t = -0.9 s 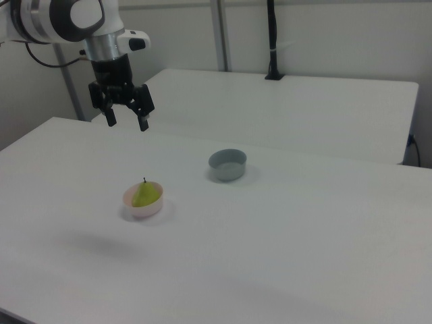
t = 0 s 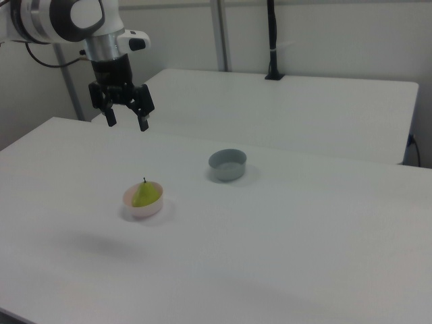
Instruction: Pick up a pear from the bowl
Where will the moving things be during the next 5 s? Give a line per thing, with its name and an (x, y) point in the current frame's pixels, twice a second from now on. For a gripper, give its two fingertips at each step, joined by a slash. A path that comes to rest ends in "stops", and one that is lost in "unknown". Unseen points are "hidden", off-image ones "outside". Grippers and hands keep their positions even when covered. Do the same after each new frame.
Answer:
gripper: (145, 129)/(115, 125) (145, 131)/(116, 127) (144, 132)/(115, 128) (149, 134)/(120, 130) (156, 159)/(128, 155) (160, 184)/(133, 182) (161, 192)/(134, 190) (153, 194)/(135, 193) (152, 193)/(136, 192) (150, 186)/(136, 185) (150, 183)/(136, 183)

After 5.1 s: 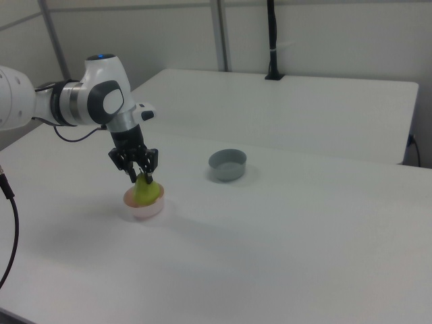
green pear: (146, 190) (144, 175) (163, 182) (186, 194) (210, 206) (213, 208) stops
gripper: (150, 182)/(136, 182) (147, 165)/(133, 164) (187, 173)/(173, 172) (213, 191)/(198, 189) (219, 200)/(205, 199) (224, 199)/(199, 196) (216, 178)/(187, 176) (162, 143)/(133, 141) (144, 137)/(117, 134) (146, 135)/(119, 131) unknown

